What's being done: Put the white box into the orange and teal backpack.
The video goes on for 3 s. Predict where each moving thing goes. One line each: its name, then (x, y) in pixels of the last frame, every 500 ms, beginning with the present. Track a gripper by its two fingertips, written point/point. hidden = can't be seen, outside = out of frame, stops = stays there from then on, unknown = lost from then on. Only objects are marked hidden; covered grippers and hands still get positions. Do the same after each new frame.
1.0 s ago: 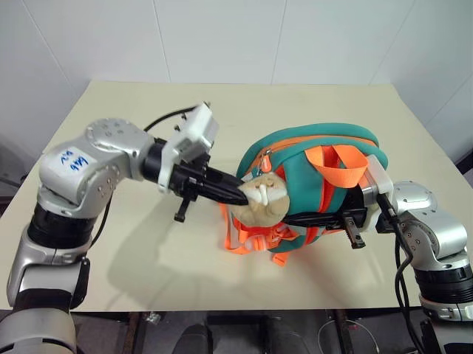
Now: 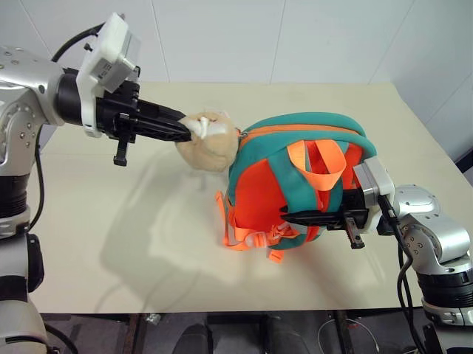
orange and teal backpack: (296, 179) (289, 176) (283, 174) (285, 176) (288, 176) (292, 178) (297, 182)
beige plush zipper charm: (207, 142) (184, 157) (177, 179) (197, 208) (204, 217) (211, 215) (211, 208)
left gripper: (191, 137)/(188, 119) (171, 152)/(171, 137) (166, 175)/(168, 162) (186, 204)/(188, 193) (196, 214)/(200, 203) (201, 211)/(205, 197) (194, 207)/(194, 178)
right gripper: (281, 217)/(280, 209) (281, 216)/(280, 209) (280, 217)/(279, 210) (277, 221)/(276, 213) (277, 220)/(276, 212) (280, 217)/(283, 207) (301, 224)/(317, 192)

